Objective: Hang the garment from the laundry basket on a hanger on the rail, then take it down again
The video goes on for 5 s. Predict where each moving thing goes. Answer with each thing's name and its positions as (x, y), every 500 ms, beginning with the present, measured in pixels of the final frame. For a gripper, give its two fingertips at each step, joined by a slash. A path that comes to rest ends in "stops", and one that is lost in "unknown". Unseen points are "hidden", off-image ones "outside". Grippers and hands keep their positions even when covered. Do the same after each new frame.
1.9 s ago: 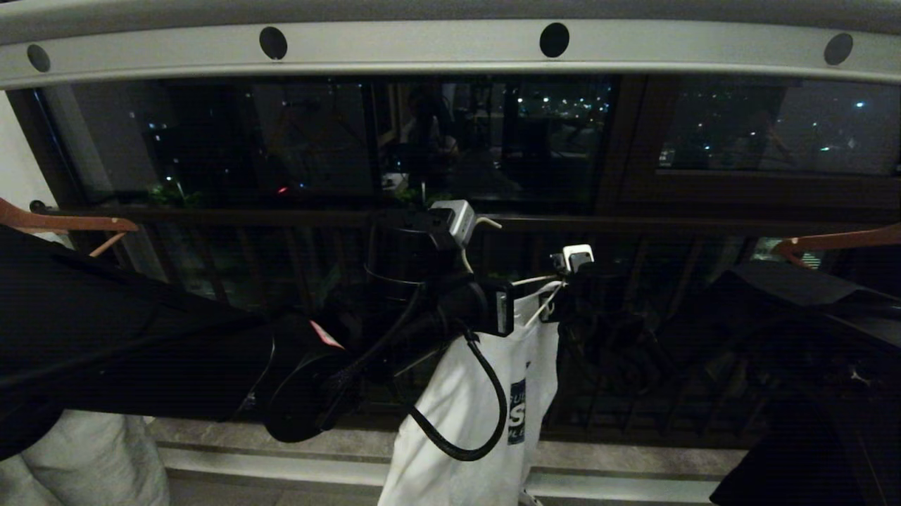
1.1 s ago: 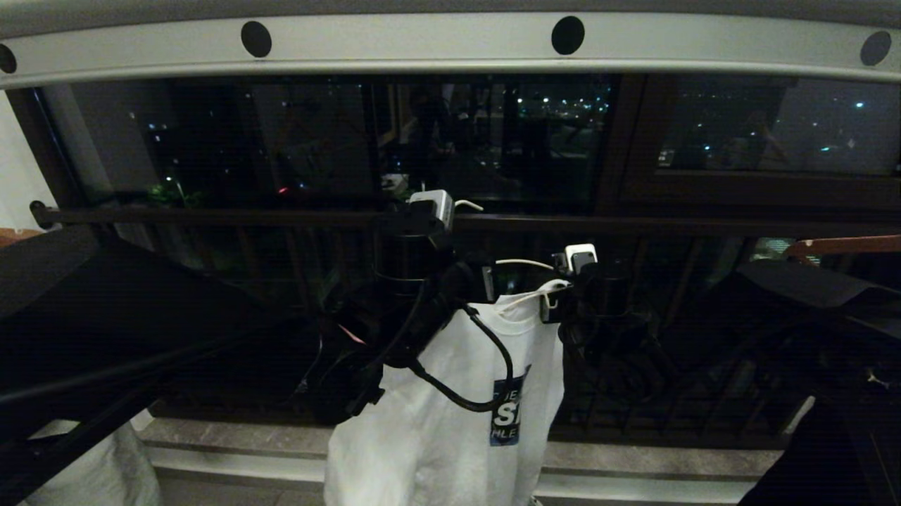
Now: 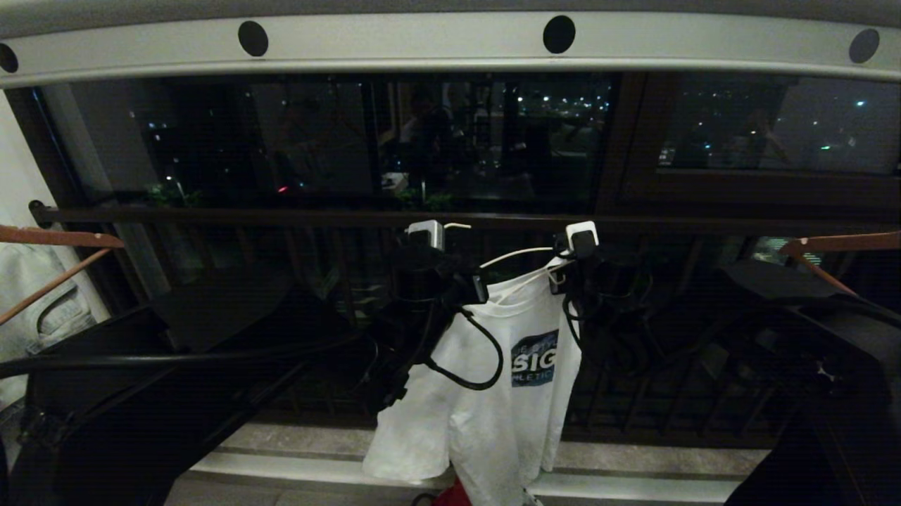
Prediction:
white printed T-shirt: (481, 389) (481, 392) (481, 386) (480, 380) (479, 374) (496, 366) (497, 361) (488, 360) (486, 356) (481, 367) (481, 372)
white wire hanger: (474, 301) (474, 305) (473, 298) (472, 291) (470, 284) (478, 284) (480, 280) (473, 272) (467, 263) (471, 267) (472, 271)
robot's left gripper: (486, 272)/(492, 271) (483, 274)/(490, 274) (481, 261)/(489, 260) (474, 250)/(482, 249) (468, 242)/(476, 241) (467, 243)/(475, 242) (461, 234)/(469, 232) (450, 230)/(457, 229) (451, 221)/(458, 219) (468, 220)/(474, 219) (474, 226)/(479, 224)
robot's right gripper: (543, 250)/(544, 250) (544, 254)/(545, 253) (544, 257)/(545, 256) (540, 246)/(542, 246) (554, 236)/(556, 236) (568, 227)/(570, 227) (578, 225)/(580, 225) (581, 223)/(582, 223) (580, 227)/(581, 227) (573, 232)/(574, 232) (580, 227)/(581, 227)

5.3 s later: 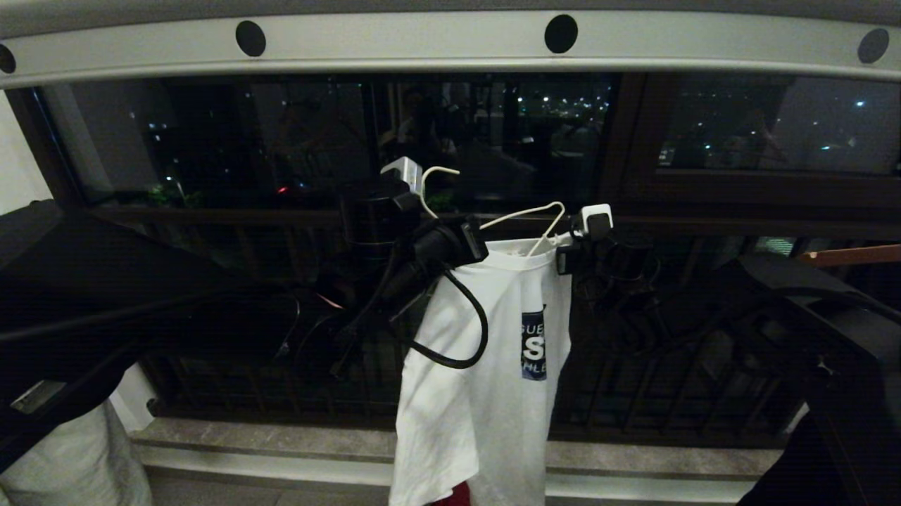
white printed T-shirt: (481, 372) (484, 382) (487, 391) (490, 400) (494, 407) (498, 414) (497, 423) (497, 437) (497, 452) (496, 457) (492, 458)
white wire hanger: (472, 267) (472, 271) (472, 274) (470, 276) (467, 275) (463, 273) (434, 300) (403, 315) (382, 317) (376, 312) (368, 317)
robot's left gripper: (472, 218)/(477, 217) (473, 220)/(478, 218) (471, 220)/(476, 218) (469, 230)/(474, 229) (465, 226)/(470, 226) (462, 219)/(467, 218) (452, 241)/(457, 241) (406, 256)/(410, 256) (401, 256)/(406, 256) (395, 246)/(400, 246) (392, 256)/(397, 256)
robot's right gripper: (572, 235)/(573, 235) (547, 247)/(548, 247) (540, 250)/(541, 250) (532, 254)/(533, 254) (505, 274)/(506, 274) (503, 281)/(504, 281) (503, 298)/(504, 297) (499, 331)/(500, 331) (501, 366)/(502, 365) (495, 372)/(500, 368) (487, 384)/(512, 360)

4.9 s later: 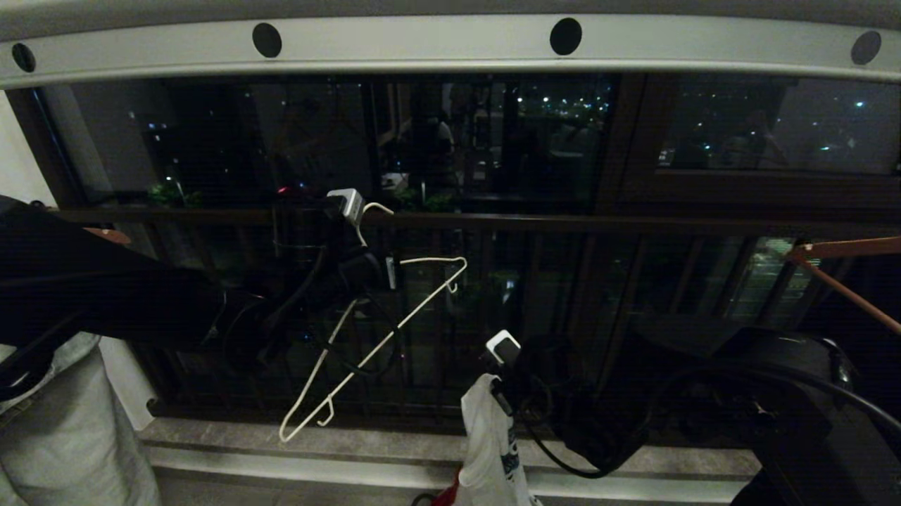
white printed T-shirt: (491, 457) (493, 459) (483, 482) (477, 495) stops
white wire hanger: (370, 318) (362, 315) (356, 314) (352, 324) (338, 348) (291, 376) (244, 403) (194, 365) (167, 292) (186, 255) (211, 243)
robot's left gripper: (393, 253)/(398, 253) (387, 253)/(392, 253) (382, 252)/(387, 252) (380, 261)/(385, 261) (387, 275)/(392, 275) (374, 295)/(379, 295) (295, 329)/(302, 329) (242, 283)/(250, 283) (238, 182)/(246, 181) (260, 130)/(268, 129) (289, 130)/(297, 130)
robot's right gripper: (487, 378)/(509, 359) (487, 387)/(518, 354) (497, 404)/(527, 362) (519, 394)/(542, 367) (549, 391)/(550, 391) (569, 375)/(570, 374) (576, 374)/(577, 374) (564, 386)/(565, 385) stops

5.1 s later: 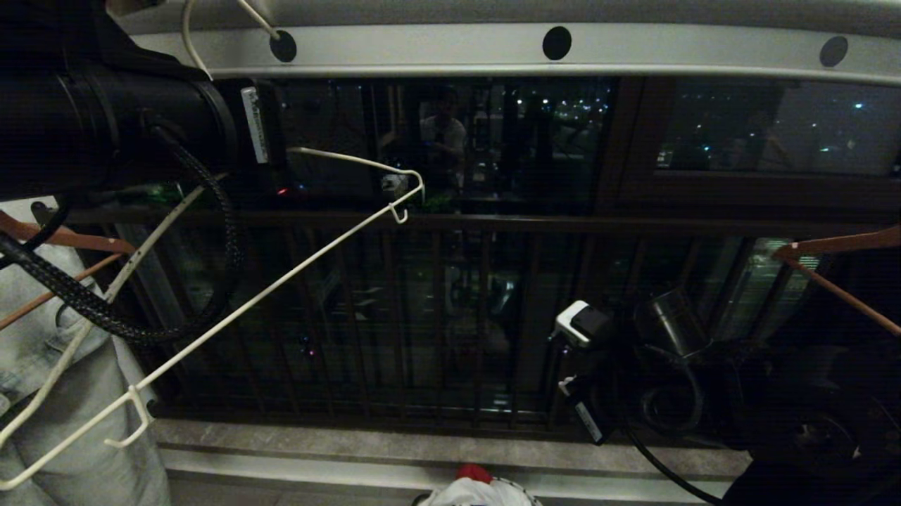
white wire hanger: (214, 242) (223, 249) (234, 257) (240, 258) (245, 258) (254, 255) (265, 250) (274, 245) (271, 246) (252, 258) (265, 251)
robot's left gripper: (291, 132)/(299, 132) (304, 148)/(312, 147) (314, 160)/(322, 159) (286, 164)/(337, 164) (179, 164)/(266, 164) (59, 203)/(63, 203) outside outside outside outside outside
robot's right gripper: (563, 389)/(564, 388) (564, 388)/(565, 387) (564, 388)/(565, 387) (569, 391)/(570, 390) (579, 384)/(580, 383) (619, 355)/(620, 354) (787, 331)/(789, 330) (620, 142)/outside outside outside outside

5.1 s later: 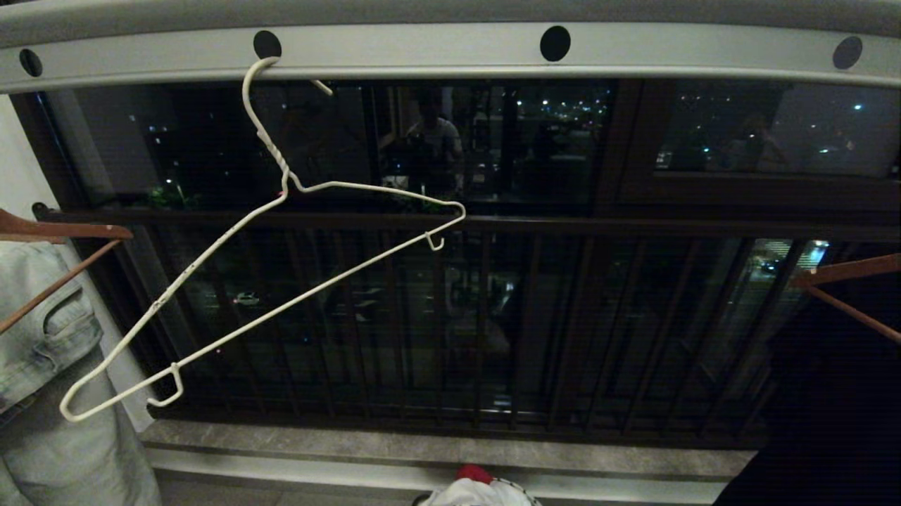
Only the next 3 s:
white wire hanger: (268, 250) (256, 255) (261, 261) (257, 270) (267, 270) (272, 270) (276, 270)

